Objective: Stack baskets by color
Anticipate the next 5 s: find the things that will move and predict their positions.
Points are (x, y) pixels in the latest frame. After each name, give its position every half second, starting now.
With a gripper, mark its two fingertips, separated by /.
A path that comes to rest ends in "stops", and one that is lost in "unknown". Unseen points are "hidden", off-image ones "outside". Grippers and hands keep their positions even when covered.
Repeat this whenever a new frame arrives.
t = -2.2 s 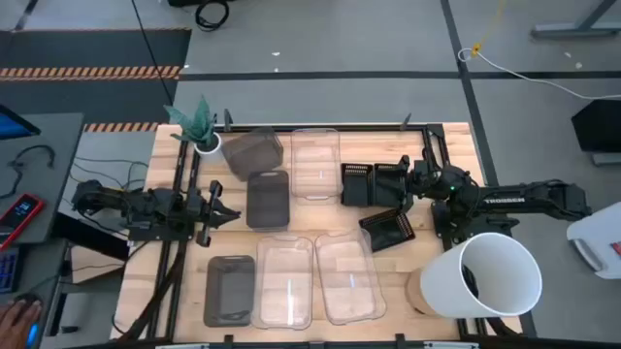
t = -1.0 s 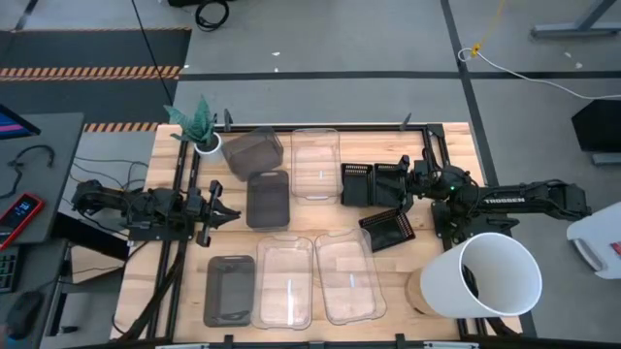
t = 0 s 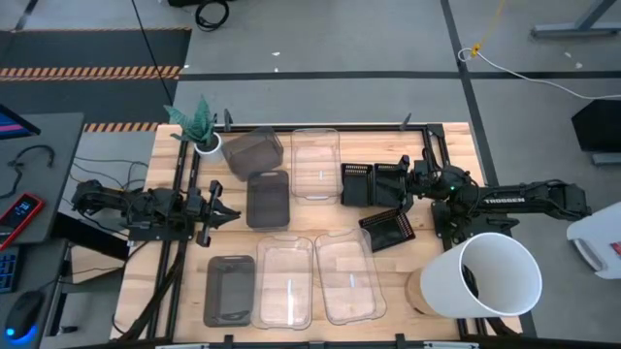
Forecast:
robot's right gripper: (376, 181)/(376, 170) (376, 181)/(376, 170) (376, 181)/(376, 170) (378, 179)/(377, 169) (381, 165)/(384, 154) (377, 171)/(379, 161) (360, 192)/(360, 183) (351, 245)/(349, 233) (346, 293)/(338, 281) (341, 261)/(337, 247) (340, 241)/(335, 223)

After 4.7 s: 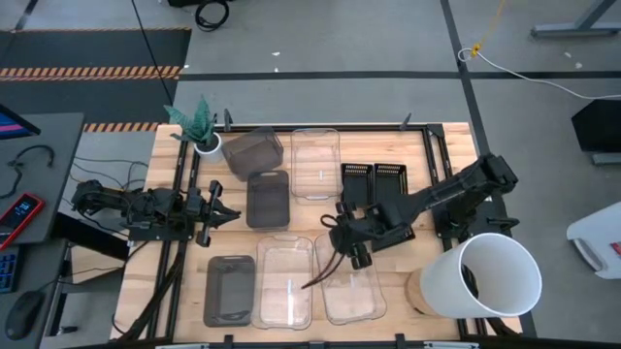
clear plastic basket: (349, 277) (349, 276) (349, 273) (349, 269) (345, 264) (332, 239) (321, 181) (322, 166) (324, 162) (324, 172) (324, 175)
clear plastic basket: (316, 166) (316, 166) (316, 166) (316, 166) (316, 166) (316, 166) (316, 166) (316, 166) (319, 169) (323, 175) (323, 177)
robot's right gripper: (340, 248)/(336, 232) (342, 240)/(337, 224) (344, 233)/(342, 225) (343, 229)/(343, 228) (343, 220)/(343, 220) (328, 192)/(328, 192) (327, 131)/(327, 131) (329, 106)/(329, 106) (328, 125)/(328, 125) (324, 141)/(324, 140) (324, 144)/(324, 137)

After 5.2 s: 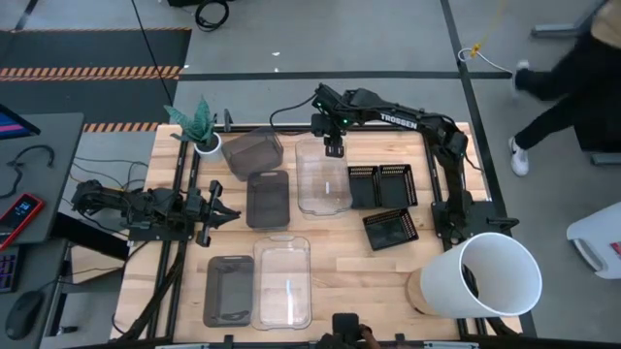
clear plastic basket: (281, 282) (281, 282) (281, 282) (281, 282) (281, 282) (282, 282) (284, 281) (289, 277) (292, 270) (302, 246) (314, 217)
robot's right gripper: (324, 145)/(324, 135) (305, 174)/(303, 162) (290, 224)/(287, 210) (283, 238)/(283, 224) (280, 244)/(280, 231) (287, 244)/(287, 233) (288, 238)/(289, 238) (291, 231)/(291, 231) (292, 225)/(292, 225) (307, 207)/(307, 206) (324, 170)/(324, 170)

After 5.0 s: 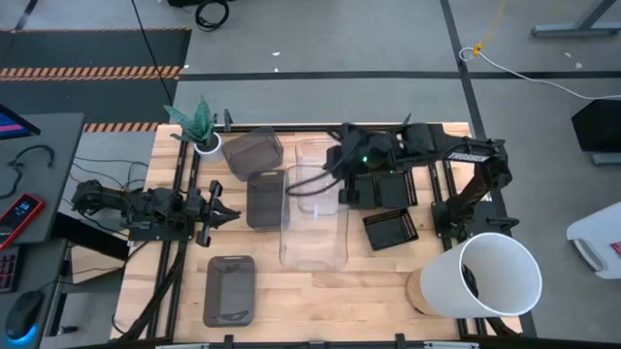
clear plastic basket: (322, 177) (322, 177) (322, 177) (322, 177) (323, 180) (325, 184) stops
clear plastic basket: (314, 217) (323, 186) (327, 168) (326, 167) (325, 173) (326, 181) (327, 186) stops
clear plastic basket: (323, 177) (323, 177) (323, 177) (323, 177) (324, 180) (325, 185) stops
robot's right gripper: (324, 170)/(324, 170) (331, 145)/(331, 144) (337, 119)/(337, 119) (331, 121)/(331, 121) (330, 131)/(330, 130) (331, 143)/(331, 143) (333, 148)/(333, 148) (333, 149)/(333, 148) (335, 149)/(336, 142) (330, 149)/(332, 141) (310, 171)/(312, 162)

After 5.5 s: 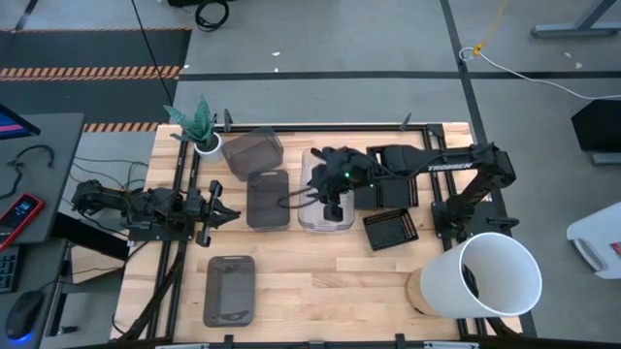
robot's left gripper: (239, 214)/(239, 216) (239, 214)/(239, 216) (239, 214)/(239, 216) (239, 214)/(239, 216) (239, 214)/(239, 215) (240, 215)/(240, 216) (242, 216)/(242, 216) (243, 215)/(242, 216) (236, 238)/(236, 239) (234, 248)/(233, 258) (230, 250)/(230, 262)
robot's right gripper: (307, 197)/(307, 186) (328, 193)/(328, 183) (345, 180)/(345, 176) (358, 177)/(358, 175) (370, 182)/(370, 181) (380, 184)/(380, 184) (395, 194)/(395, 194) (389, 199)/(388, 198) stops

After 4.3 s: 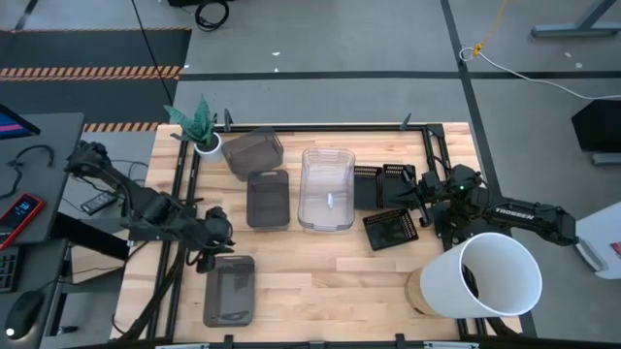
gray translucent basket: (229, 291) (229, 291) (229, 291) (229, 290) (232, 279) (240, 251) (247, 223) (254, 199) (259, 192) (261, 196) (262, 201)
robot's left gripper: (235, 246)/(234, 251) (229, 253)/(229, 265) (230, 253)/(229, 265) (232, 255)/(232, 264) (231, 260)/(231, 260) (230, 245)/(230, 245) (243, 203)/(243, 203) (249, 161)/(249, 162) (254, 162)/(254, 162) (259, 170)/(259, 171) (261, 177)/(261, 178)

